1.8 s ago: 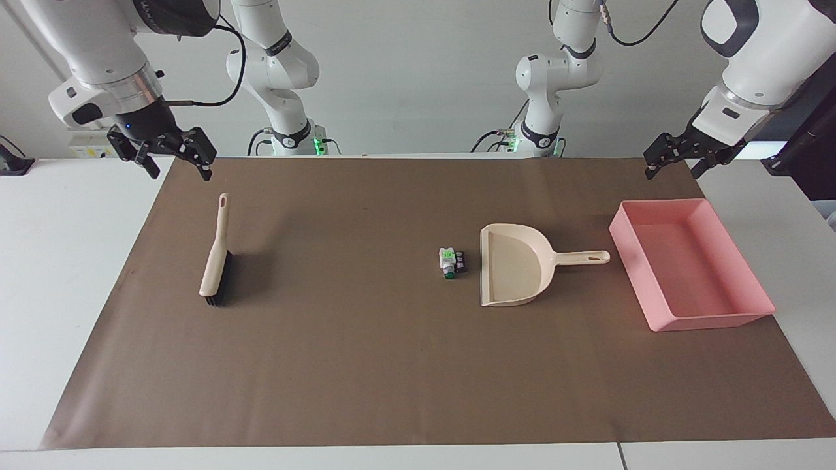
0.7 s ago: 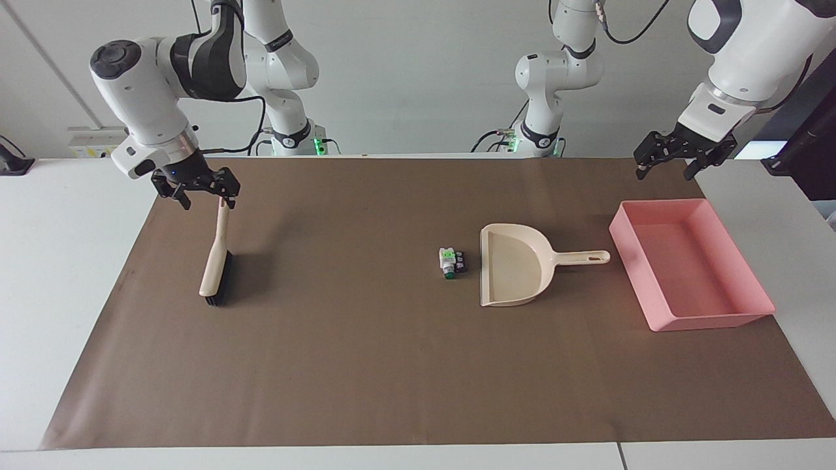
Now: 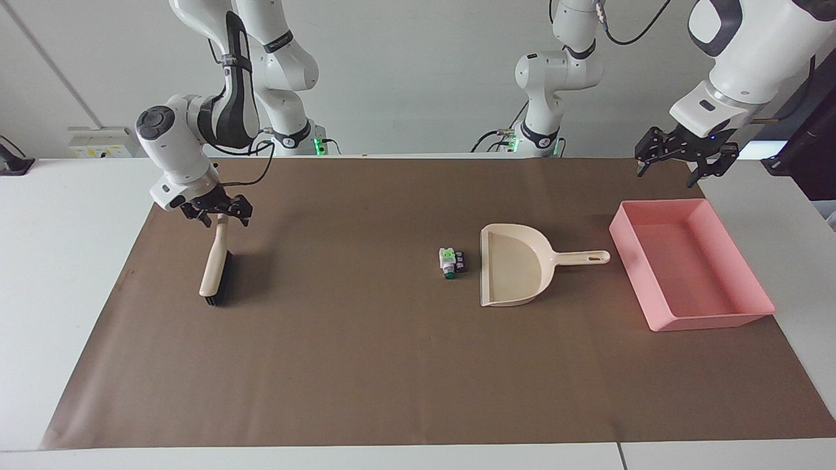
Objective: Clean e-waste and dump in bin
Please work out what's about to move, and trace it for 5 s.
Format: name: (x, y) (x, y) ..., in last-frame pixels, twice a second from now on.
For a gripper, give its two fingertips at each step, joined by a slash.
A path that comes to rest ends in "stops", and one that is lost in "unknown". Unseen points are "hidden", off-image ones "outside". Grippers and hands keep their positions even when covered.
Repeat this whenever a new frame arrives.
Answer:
beige hand brush: (217, 255) (217, 255) (217, 257) (235, 261) (283, 261) (335, 256) (366, 252) (390, 251) (418, 254) (444, 250) (485, 243)
green and grey push-button switch: (447, 262) (447, 262) (447, 262) (447, 262) (447, 262) (447, 262) (447, 262) (447, 262) (447, 262) (460, 259) (503, 255)
small black electronic component: (460, 261) (460, 261) (460, 261) (460, 261) (460, 261) (460, 261) (460, 261) (460, 261) (460, 261) (477, 262) (520, 268)
robot's left gripper: (645, 172)/(691, 181) (621, 193)/(657, 219) (587, 222)/(608, 252) (570, 238)/(583, 266) (562, 250)/(574, 278) (564, 251)/(575, 276) (564, 255)/(570, 269) (569, 253)/(574, 264) (577, 249)/(582, 260) stops
robot's right gripper: (210, 225)/(244, 224) (209, 227)/(240, 226) (222, 229)/(231, 229) (229, 225)/(239, 224) (276, 224)/(286, 223) (341, 220)/(350, 219) (365, 214)/(375, 214) (381, 218)/(390, 218) (417, 225)/(426, 225) (434, 217)/(443, 217) (476, 213)/(485, 211)

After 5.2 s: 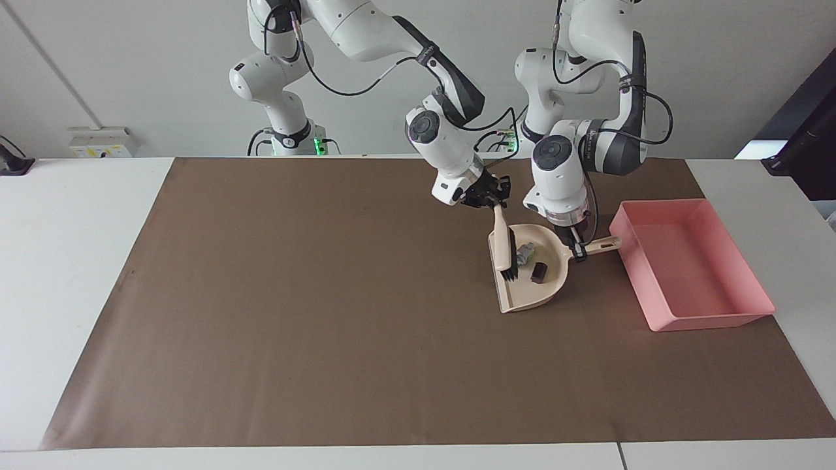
beige hand brush: (503, 240) (494, 236) (418, 225) (310, 243) (223, 259) (216, 259) (216, 258) (221, 253) (226, 245) stops
beige dustpan: (537, 265) (536, 265) (531, 264) (527, 263) (538, 259) (602, 247) (681, 236) (728, 237) (742, 243) (757, 240) (727, 229)
green and grey push-button switch: (524, 253) (521, 255) (515, 255) (511, 252) (521, 248) (584, 235) (663, 224) (712, 225) (717, 237) (668, 273) (666, 273)
small black electronic component: (538, 272) (519, 269) (503, 265) (534, 275) (556, 274) (624, 263) (709, 250) (739, 249) (665, 259) (662, 261) hidden
robot's left gripper: (578, 250)/(582, 260) (579, 250)/(583, 260) (574, 254)/(577, 264) (567, 250)/(571, 261) (577, 244)/(583, 255) (640, 228)/(649, 239) (728, 216)/(740, 226) (785, 209)/(797, 219) (800, 211)/(810, 222) (823, 205)/(832, 216) (792, 192)/(801, 204)
robot's right gripper: (495, 209)/(504, 206) (506, 206)/(515, 203) (417, 188)/(427, 187) (315, 201)/(325, 202) (226, 221)/(236, 221) (219, 222)/(229, 222) (220, 225)/(229, 225) (224, 222)/(233, 222) (220, 221)/(236, 220) (205, 222)/(240, 220) (175, 203)/(220, 205)

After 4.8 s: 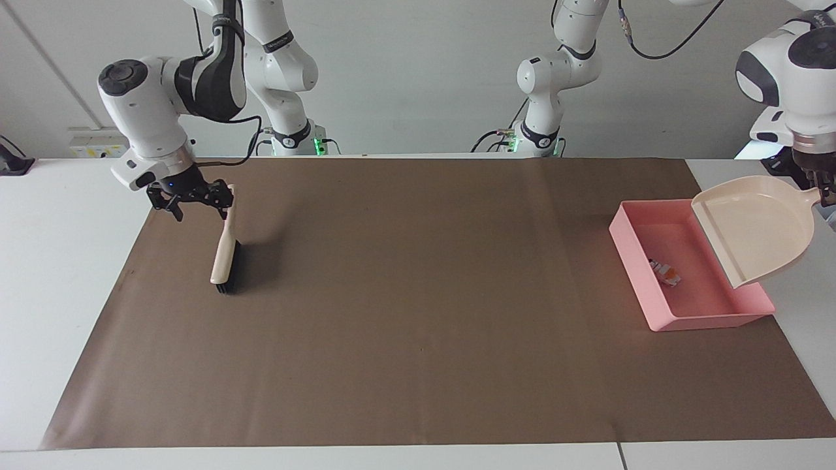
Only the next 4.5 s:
beige dustpan: (759, 227) (664, 233) (563, 250) (542, 255) (531, 258) stops
robot's left gripper: (824, 188)/(833, 200) (713, 210)/(718, 221) (600, 233)/(602, 244) (577, 243)/(580, 254) (570, 247)/(573, 258) (584, 227)/(605, 252) (606, 222)/(645, 234) (631, 203)/(672, 205) (659, 170)/(701, 171) (653, 175)/(695, 177)
robot's right gripper: (180, 217)/(222, 216) (153, 163)/(201, 168) (143, 168)/(189, 174) (146, 168)/(193, 173) stops

